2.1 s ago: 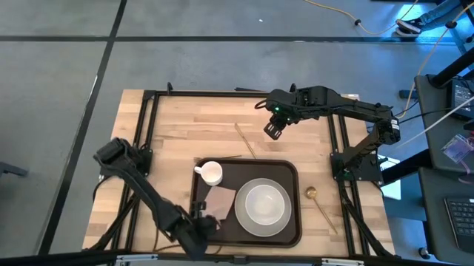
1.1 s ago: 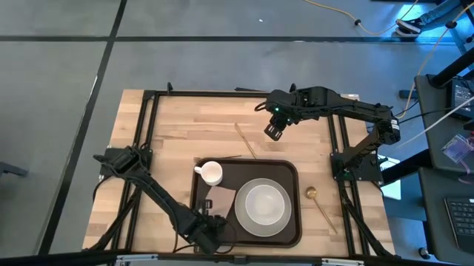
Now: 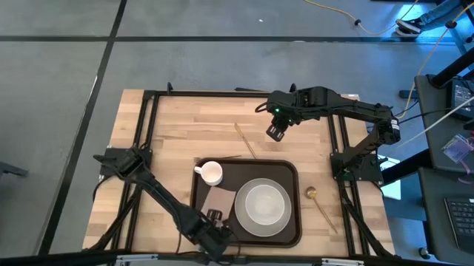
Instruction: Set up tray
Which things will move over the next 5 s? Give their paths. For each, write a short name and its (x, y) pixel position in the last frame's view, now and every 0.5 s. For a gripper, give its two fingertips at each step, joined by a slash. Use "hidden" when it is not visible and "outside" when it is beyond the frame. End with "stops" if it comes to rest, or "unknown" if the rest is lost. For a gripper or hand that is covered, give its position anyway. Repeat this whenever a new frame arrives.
white cup: (211, 173) (211, 173) (212, 169) (213, 164) (213, 163) (213, 163) (213, 163) (213, 163) (216, 164) (222, 166) (222, 166)
white bowl: (264, 205) (264, 205) (264, 203) (264, 202) (264, 202) (264, 202) (264, 202) (264, 202) (267, 202) (273, 204) (274, 205)
pink napkin: (213, 212) (213, 212) (213, 210) (213, 207) (209, 202) (209, 202) (209, 202) (209, 202) (211, 203) (216, 205) (217, 205)
robot's left gripper: (216, 240)/(216, 240) (221, 205)/(221, 205) (218, 199)/(218, 199) (213, 194)/(213, 194) (202, 184)/(202, 185) (203, 183)/(203, 183) (210, 202)/(210, 202) (212, 205)/(213, 215) (207, 198)/(208, 210) (217, 201)/(216, 213) (227, 201)/(227, 212)

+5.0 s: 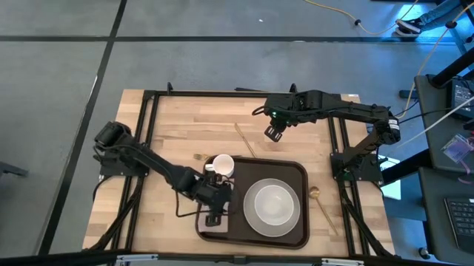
dark brown tray: (253, 202) (253, 202) (255, 203) (256, 205) (256, 205) (254, 203) (250, 200) (244, 196) stops
grey plate: (272, 208) (272, 208) (273, 209) (273, 211) (273, 211) (271, 209) (268, 207) (261, 202) stops
white bowl: (274, 205) (274, 205) (275, 206) (276, 208) (276, 208) (274, 206) (270, 204) (263, 199) stops
pink napkin: (217, 205) (217, 205) (217, 209) (217, 213) (217, 213) (215, 210) (213, 206) (207, 197) stops
robot's left gripper: (227, 201)/(227, 212) (224, 214)/(224, 214) (217, 218)/(217, 218) (221, 227)/(221, 227) (218, 212)/(218, 212) (219, 201)/(219, 201) (213, 189)/(213, 189) (210, 182)/(210, 182) (209, 183)/(209, 183) (205, 180)/(205, 180) (202, 167)/(202, 170)
robot's right gripper: (273, 122)/(277, 116) (273, 122)/(277, 116) (273, 122)/(277, 117) (267, 131)/(270, 126) (251, 164)/(253, 157) (255, 180)/(258, 173) (263, 178)/(267, 172) (268, 177)/(272, 171) (247, 184)/(251, 178) (272, 188)/(276, 181) (307, 199)/(315, 193)

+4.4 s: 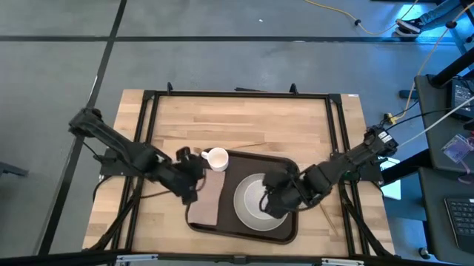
gold spoon: (322, 208) (322, 208) (322, 208) (322, 208) (322, 208) (322, 208) (322, 208) (321, 209) (299, 202) (273, 192) (270, 193)
robot's left gripper: (205, 177)/(205, 177) (203, 169)/(203, 171) (203, 158)/(205, 164) (204, 155)/(205, 160) (204, 154)/(205, 158) (204, 154)/(205, 159) (204, 153)/(205, 158) (204, 151)/(205, 156) (194, 161)/(196, 165) (184, 179)/(184, 179) (189, 192)/(189, 192)
robot's right gripper: (265, 190)/(268, 184) (303, 197)/(309, 192) (312, 202)/(325, 192) (321, 201)/(334, 193) (318, 200)/(331, 193) (317, 206)/(327, 199) (318, 205)/(322, 202) (320, 203)/(321, 203) (311, 198)/(311, 198) (272, 186)/(272, 186) (267, 189)/(267, 189)

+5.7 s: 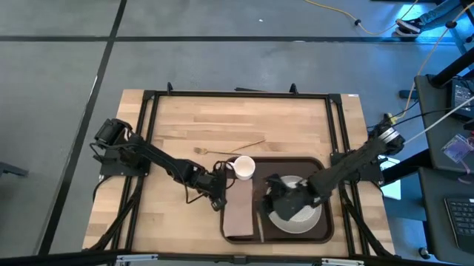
gold spoon: (258, 214) (253, 211) (248, 208) stops
robot's left gripper: (223, 196)/(223, 196) (204, 181)/(204, 181) (202, 174)/(202, 174) (201, 177)/(201, 177) (201, 177)/(201, 177) (200, 177)/(200, 177) (194, 175)/(194, 175) (194, 168)/(195, 173) (208, 159)/(210, 167) (212, 142)/(212, 149) (212, 145)/(211, 152)
robot's right gripper: (256, 204)/(256, 204) (241, 205)/(241, 205) (245, 206)/(245, 206) (245, 200)/(245, 200) (246, 201)/(247, 201) (243, 202)/(248, 202) (247, 203)/(254, 202) (254, 193)/(260, 188) (288, 169)/(293, 162) (301, 156)/(305, 150) (297, 151)/(302, 146)

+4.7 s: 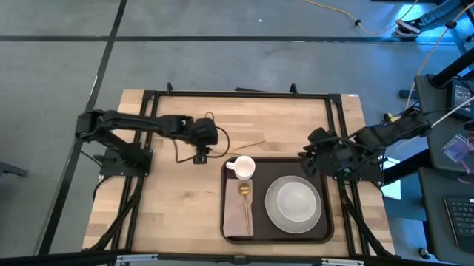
gold fork: (216, 152) (216, 152) (216, 151) (214, 149) (220, 171) (226, 193) (229, 207) stops
robot's left gripper: (212, 142)/(212, 150) (212, 147)/(211, 154) (212, 151)/(211, 153) (211, 146)/(211, 146) (216, 144)/(216, 144) (223, 181)/(223, 181) (228, 203)/(228, 203) (230, 202)/(230, 202) (233, 196)/(232, 196) stops
robot's right gripper: (299, 154)/(303, 149) (296, 149)/(301, 144) (296, 149)/(301, 144) (296, 149)/(301, 144) (296, 149)/(301, 144) (296, 149)/(301, 145) (296, 150)/(301, 146) (294, 153)/(299, 148) (290, 159)/(295, 154) stops

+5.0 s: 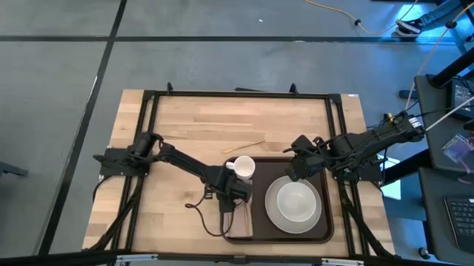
robot's left gripper: (234, 196)/(230, 196) (242, 197)/(239, 198) (242, 203)/(242, 203) (241, 202)/(241, 202) (244, 200)/(244, 200) (244, 201)/(244, 201) (244, 201)/(244, 201) (244, 200)/(244, 200) (246, 199)/(246, 199) (243, 199)/(242, 199) (236, 191)/(236, 191)
robot's right gripper: (290, 161)/(295, 156) (290, 162)/(295, 157) (289, 162)/(294, 157) (277, 185)/(280, 179) (266, 218)/(267, 210) (252, 226)/(252, 219) (252, 228)/(253, 221) (251, 229)/(252, 221) (254, 235)/(254, 228) (252, 235)/(253, 227) (258, 227)/(260, 220)

